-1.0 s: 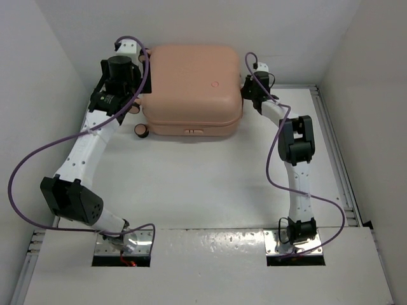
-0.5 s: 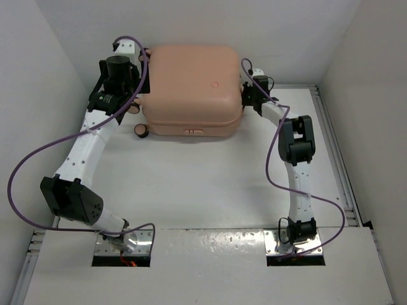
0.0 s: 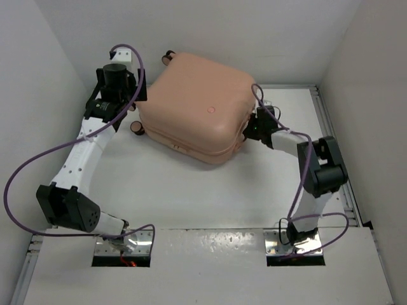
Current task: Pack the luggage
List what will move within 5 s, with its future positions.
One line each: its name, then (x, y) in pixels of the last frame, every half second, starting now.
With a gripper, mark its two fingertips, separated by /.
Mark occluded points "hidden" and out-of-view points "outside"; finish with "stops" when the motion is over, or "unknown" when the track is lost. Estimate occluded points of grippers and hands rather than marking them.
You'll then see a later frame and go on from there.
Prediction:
pink hard-shell suitcase: (195, 108) (190, 115) (189, 115) (189, 115) (189, 115) (185, 116) (180, 117) (179, 118) stops
robot's left gripper: (111, 87)/(137, 87) (142, 81)/(164, 92) (217, 145)/(222, 158) (227, 161)/(234, 174) (228, 151)/(235, 162) (222, 155)/(227, 162) (200, 170)/(201, 172) (198, 171)/(199, 173) (198, 172)/(198, 173) stops
robot's right gripper: (245, 132)/(246, 133) (239, 131)/(250, 134) (268, 150)/(284, 154) (276, 155)/(289, 159) (283, 155)/(298, 160) (277, 154)/(288, 159) (253, 158)/(261, 158) (227, 164)/(230, 162) (223, 158)/(227, 155) (220, 160)/(221, 157) (217, 157)/(218, 157)

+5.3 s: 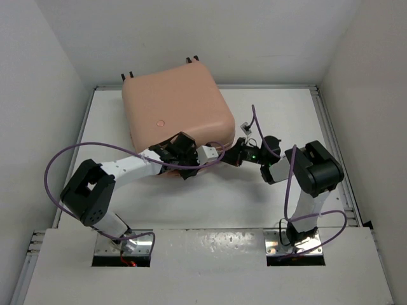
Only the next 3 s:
pink hard-shell suitcase: (176, 118) (175, 118) (173, 119) (169, 120) (167, 118) stops
robot's left gripper: (194, 171)/(195, 173) (191, 172)/(192, 174) (183, 174)/(184, 176) (172, 177)/(172, 179) (168, 171)/(168, 174) (175, 116)/(188, 138) (170, 98)/(189, 112)
robot's right gripper: (217, 157)/(217, 157) (230, 153)/(230, 153) (233, 149)/(233, 149) (233, 141)/(233, 141) (225, 128)/(225, 128) (253, 114)/(266, 108) (279, 130)/(299, 129)

